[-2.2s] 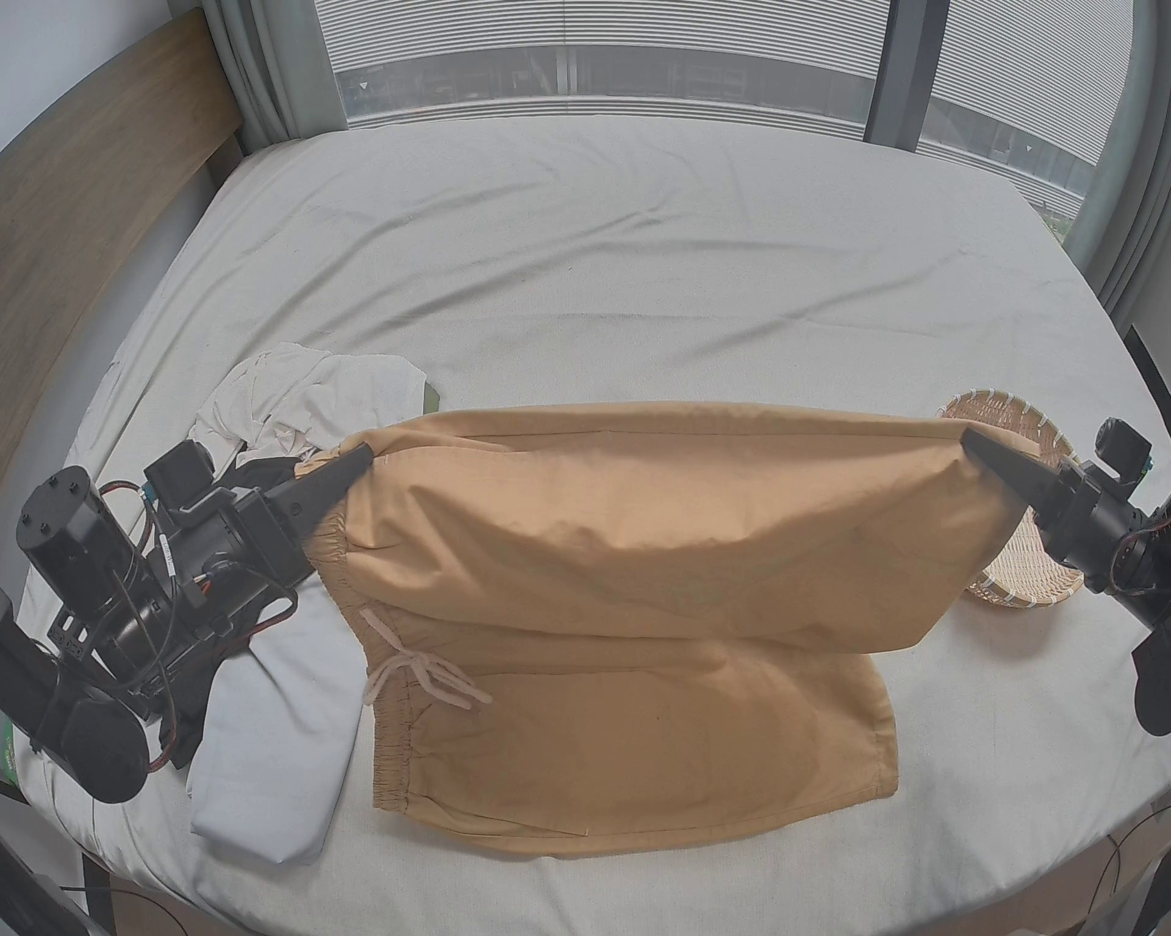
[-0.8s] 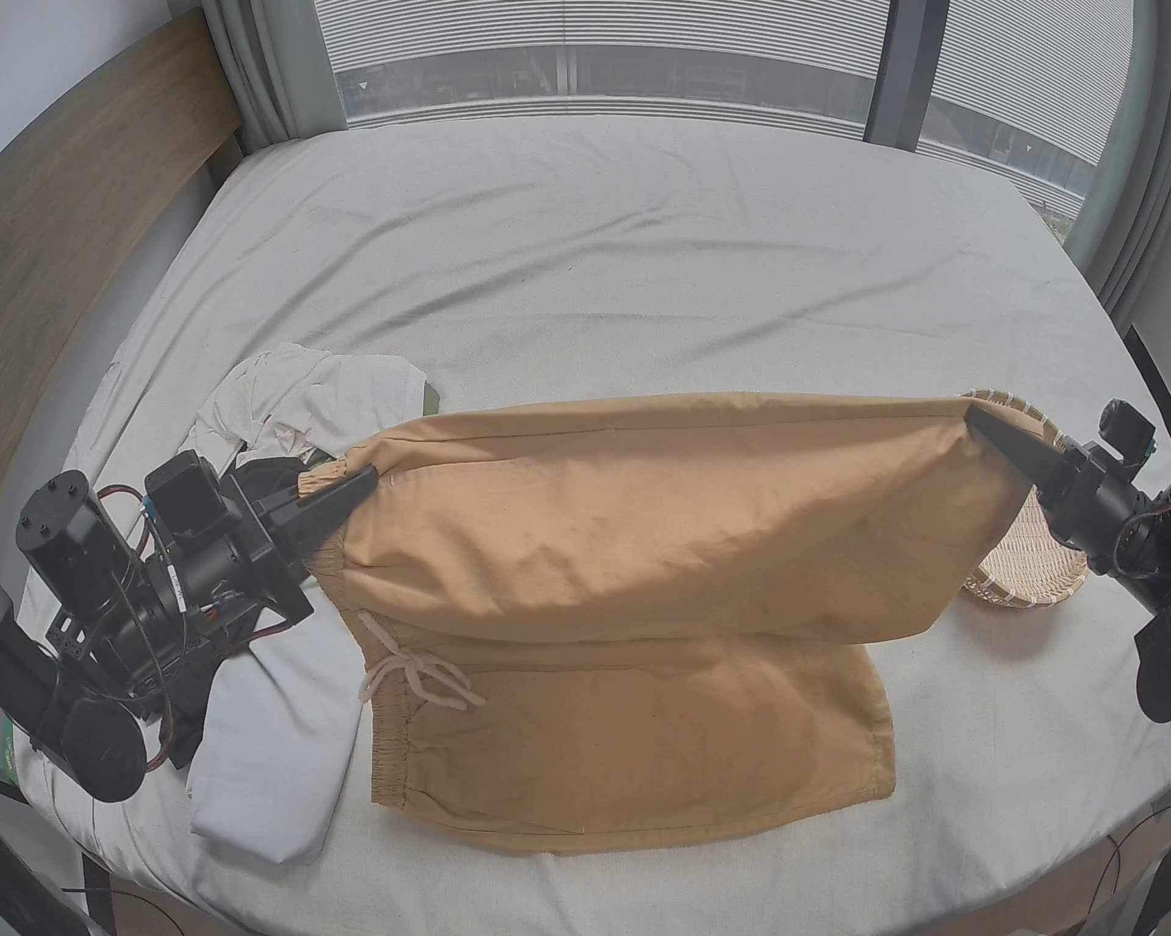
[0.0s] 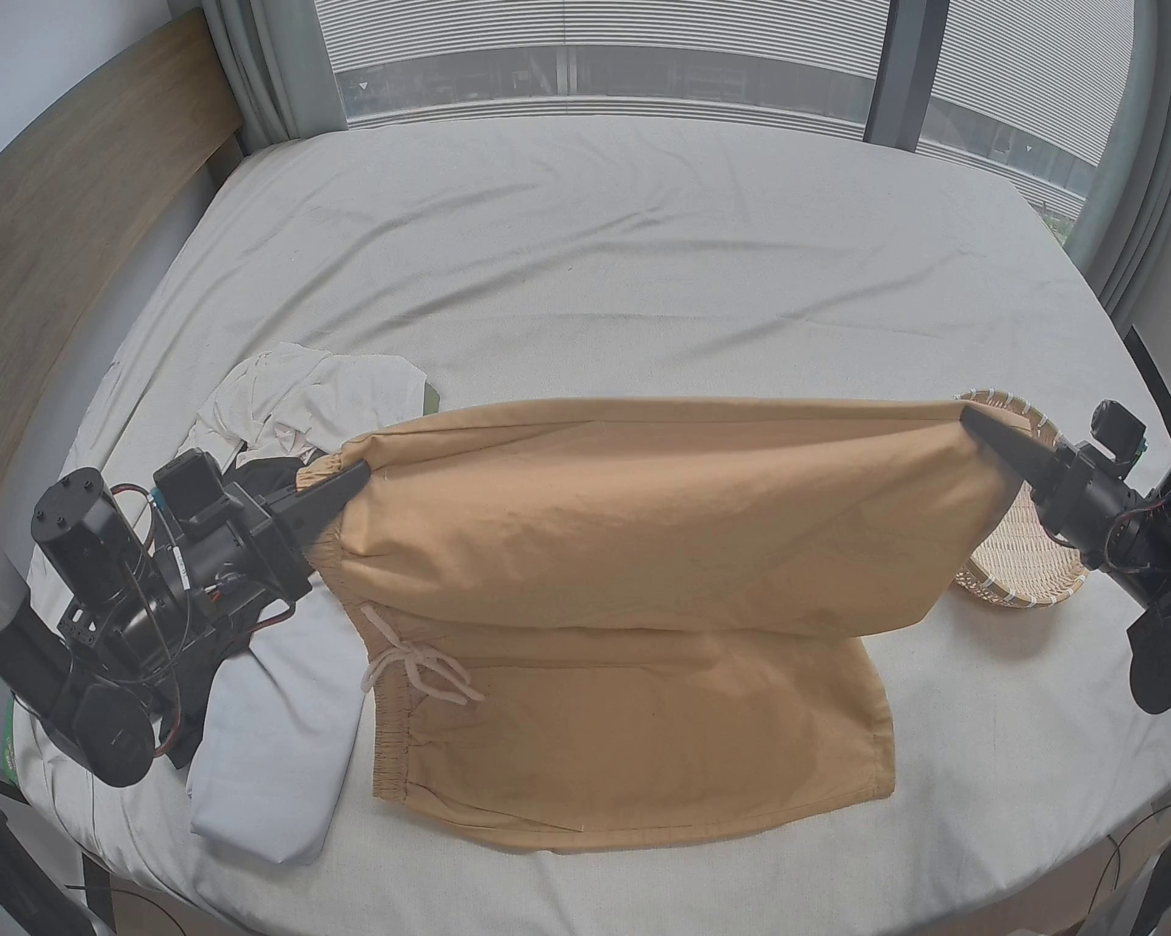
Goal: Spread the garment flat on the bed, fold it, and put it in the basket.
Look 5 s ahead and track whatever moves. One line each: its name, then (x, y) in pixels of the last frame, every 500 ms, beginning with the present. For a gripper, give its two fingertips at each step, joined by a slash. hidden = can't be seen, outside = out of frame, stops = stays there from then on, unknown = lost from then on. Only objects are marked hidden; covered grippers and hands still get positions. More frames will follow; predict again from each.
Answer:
tan drawstring shorts: (646, 603) (639, 591) (640, 594) (638, 592) (637, 603) (641, 620) stops
robot's left gripper: (355, 459)/(359, 460) (371, 432)/(375, 433) (381, 442)/(385, 443) (389, 413)/(393, 413) (403, 417)/(407, 417) (382, 417)/(436, 407) (360, 418)/(416, 402) (367, 537)/(418, 535) (363, 546)/(415, 552) stops
robot's right gripper: (971, 401)/(971, 401) (934, 383)/(935, 383) (918, 371)/(919, 371) (891, 363)/(892, 364) (873, 378)/(874, 378) (865, 359)/(878, 368) (859, 388)/(885, 401) (875, 500)/(904, 504) (855, 551)/(887, 553) (810, 562)/(848, 564) (816, 552)/(823, 552)

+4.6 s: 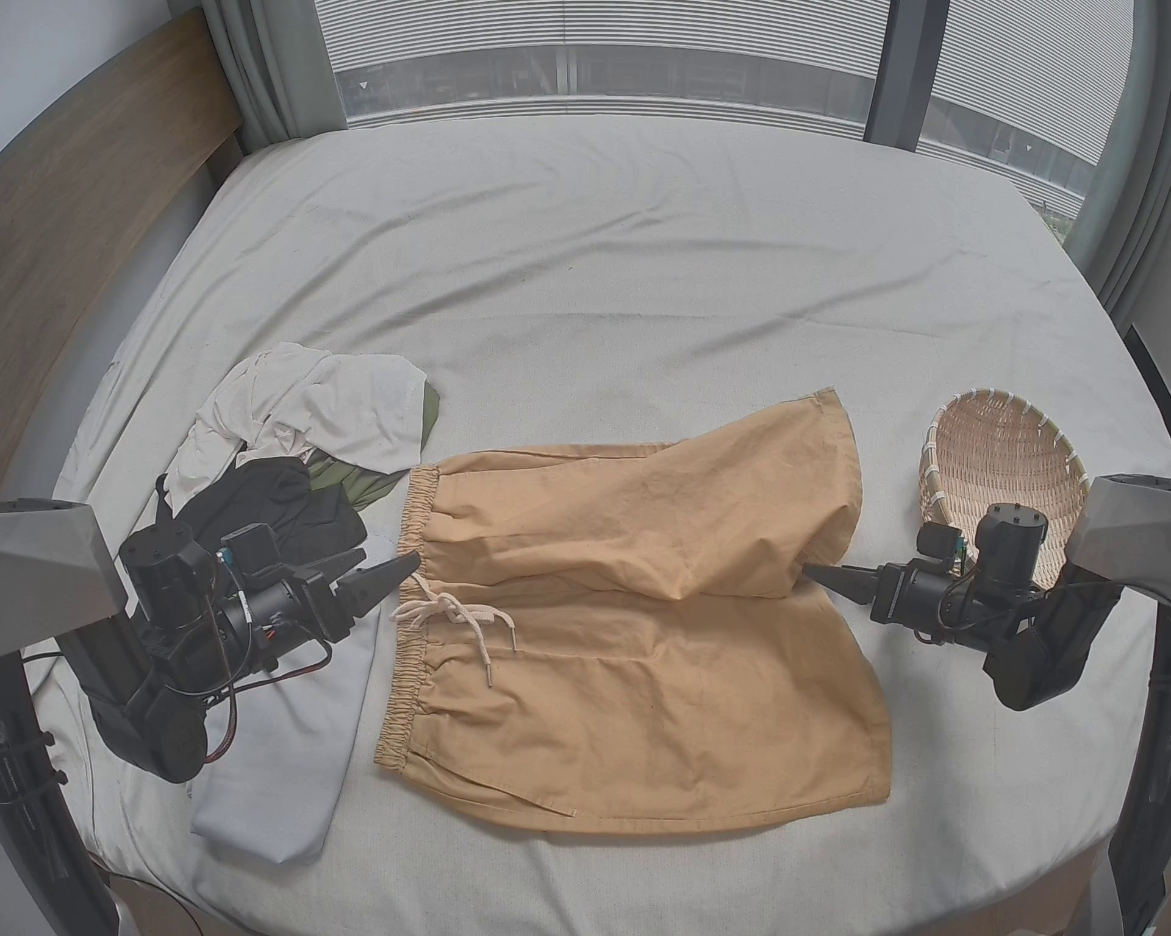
robot's left gripper: (362, 552)/(414, 558) (363, 552)/(415, 558) (367, 563)/(420, 571) (369, 570)/(423, 581) (371, 577)/(425, 591) (370, 578)/(425, 592) (369, 589)/(424, 602) (365, 645)/(418, 657) stops
robot's right gripper: (806, 562)/(844, 564) (817, 554)/(819, 554) (846, 552)/(848, 553) (877, 561)/(878, 561) (893, 569)/(894, 569) (891, 577)/(894, 578) (867, 562)/(884, 558) (884, 555)/(898, 547) (863, 615)/(883, 605) (844, 666)/(868, 657) (826, 705)/(850, 692)

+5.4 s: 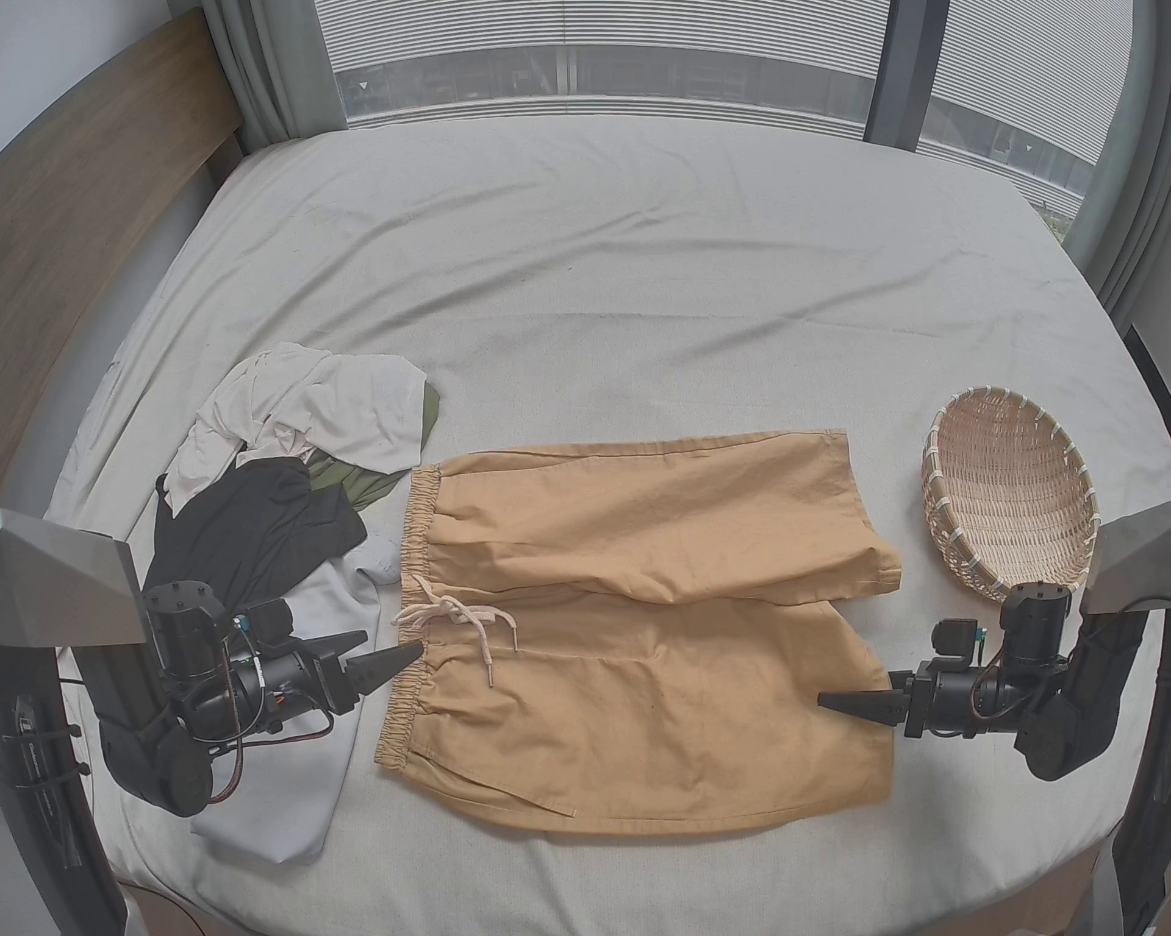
robot's left gripper: (364, 634)/(417, 646) (365, 632)/(418, 645) (367, 635)/(420, 648) (366, 640)/(419, 653) (368, 716)/(421, 728) (382, 753)/(436, 767) (382, 755)/(436, 768) (403, 752)/(409, 753) stops
robot's right gripper: (822, 690)/(844, 672) (848, 623)/(867, 610) (871, 594)/(892, 581) (891, 563)/(909, 545) (894, 622)/(916, 599) (891, 696)/(927, 663) (886, 721)/(923, 692) (889, 725)/(926, 698) (866, 776)/(904, 748) (854, 803)/(891, 774) (853, 802)/(867, 791)

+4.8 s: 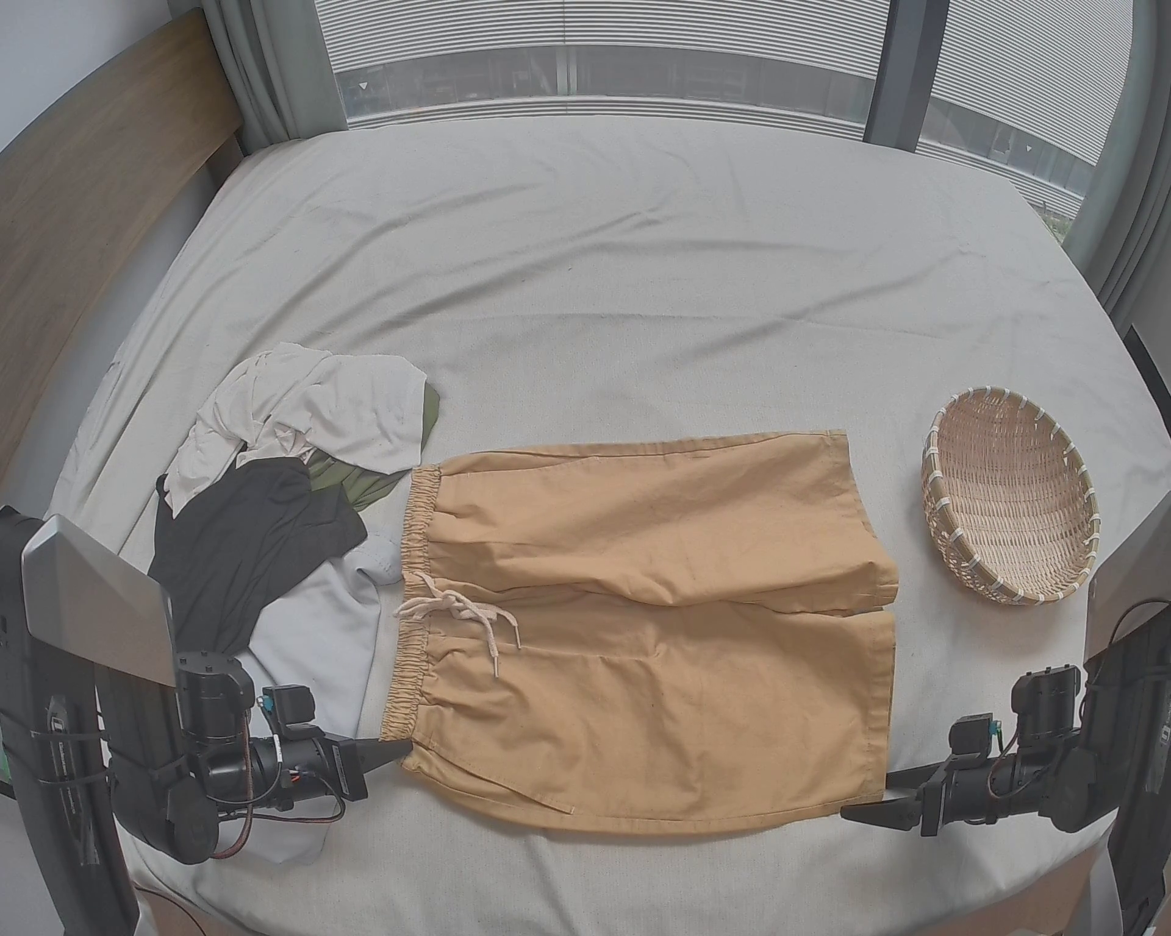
tan drawstring shorts: (646, 633) (647, 635) (650, 642) (650, 651) (649, 659) (648, 667) (647, 668) (644, 662) (636, 633) (642, 613) (650, 596)
robot's left gripper: (404, 744)/(409, 745) (402, 747)/(406, 748) (390, 767)/(394, 768) (384, 775)/(388, 775) (382, 788)/(385, 788) (375, 799)/(379, 799) (378, 813)/(382, 814) (368, 750)/(372, 750) (367, 734)/(370, 735) (365, 684)/(368, 685) (363, 647)/(366, 647)
robot's right gripper: (843, 809)/(879, 780) (862, 799)/(865, 797) (875, 829)/(877, 827) (881, 837)/(883, 835) (881, 845)/(883, 843) (881, 859)/(883, 857) (882, 875)/(884, 872) (887, 806)/(889, 803) (892, 687)/(894, 686) (908, 639)/(909, 637) (917, 567)/(918, 567)

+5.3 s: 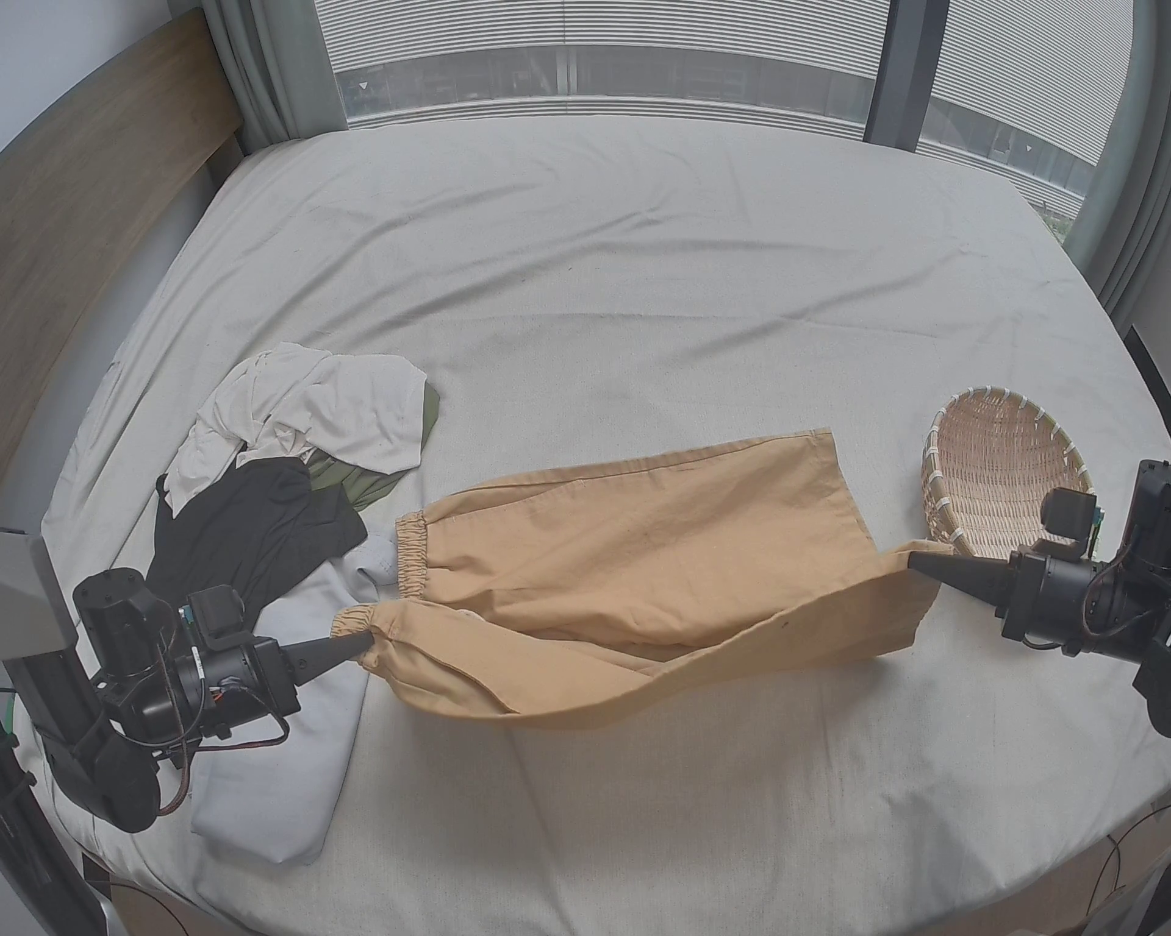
tan drawstring shorts: (655, 585) (657, 576) (657, 572) (661, 565) (662, 558) (663, 554) (665, 550) (661, 549) (653, 550) (646, 552) (644, 552)
robot's left gripper: (363, 634)/(366, 634) (366, 623)/(368, 623) (360, 603)/(363, 603) (360, 599)/(362, 599) (364, 565)/(367, 564) (383, 545)/(387, 544) (397, 530)/(400, 528) (391, 528)/(414, 515) (371, 518)/(411, 491) (360, 565)/(390, 547) (352, 579)/(393, 588)
robot's right gripper: (914, 550)/(915, 549) (914, 526)/(915, 526) (917, 511)/(917, 511) (922, 468)/(923, 468) (898, 437)/(899, 438) (886, 415)/(887, 416) (868, 410)/(870, 412) (853, 401)/(870, 412) (839, 404)/(871, 423) (869, 554)/(901, 575) (875, 615)/(909, 634)

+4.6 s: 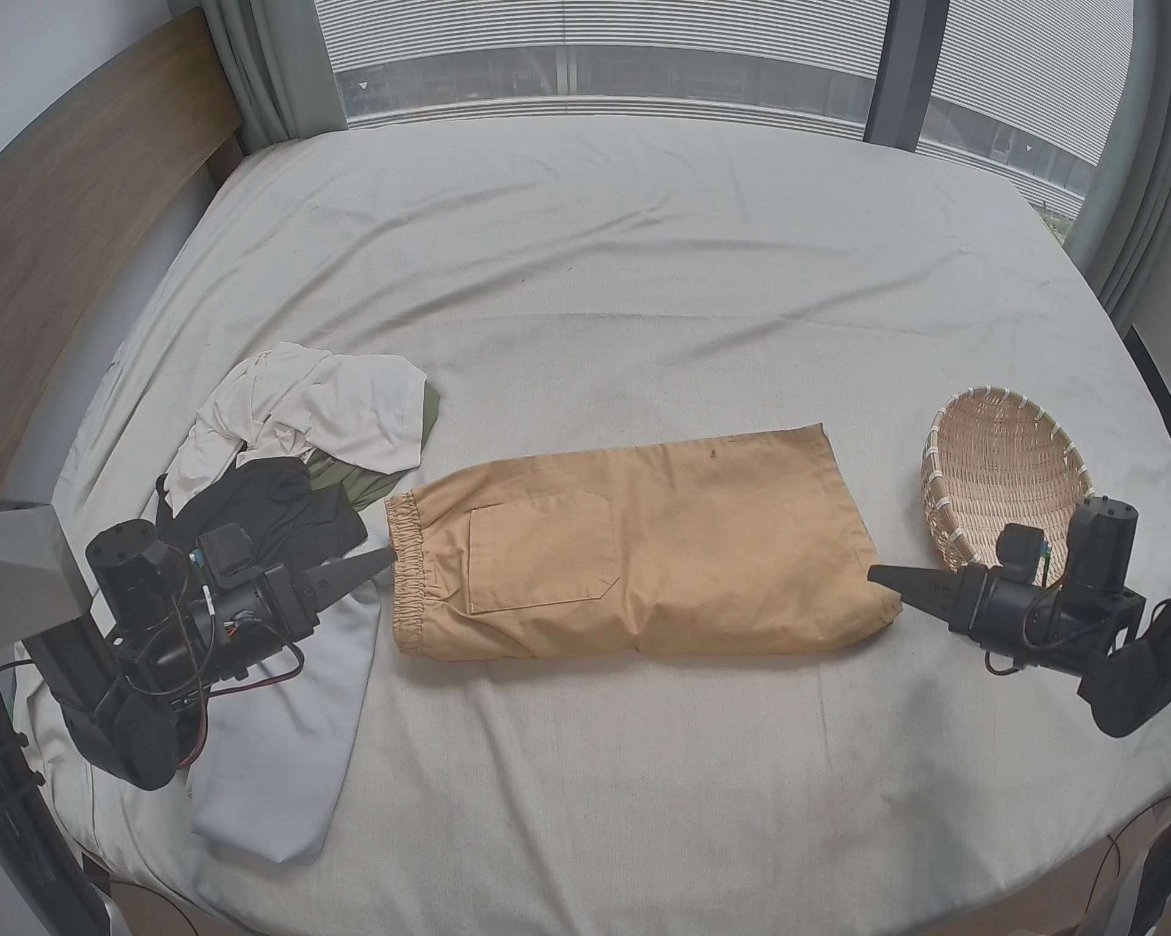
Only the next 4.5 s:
tan drawstring shorts: (644, 552) (644, 552) (644, 552) (644, 552) (644, 552) (646, 563) (649, 576) (668, 605) (688, 628) (693, 636)
robot's left gripper: (357, 571)/(389, 559) (353, 580)/(394, 591) (351, 580)/(393, 590) (350, 580)/(390, 589) (351, 581)/(391, 590) (351, 582)/(392, 591) (353, 587)/(393, 593) (357, 596)/(397, 601) (369, 620)/(409, 624) (371, 623)/(412, 627)
robot's right gripper: (875, 574)/(907, 595) (870, 621)/(907, 641) (818, 625)/(864, 644) (791, 594)/(838, 619) (780, 552)/(825, 578) (777, 568)/(800, 581) (789, 606)/(792, 607) (826, 656)/(830, 656) (854, 681)/(858, 681) (825, 729)/(884, 725)

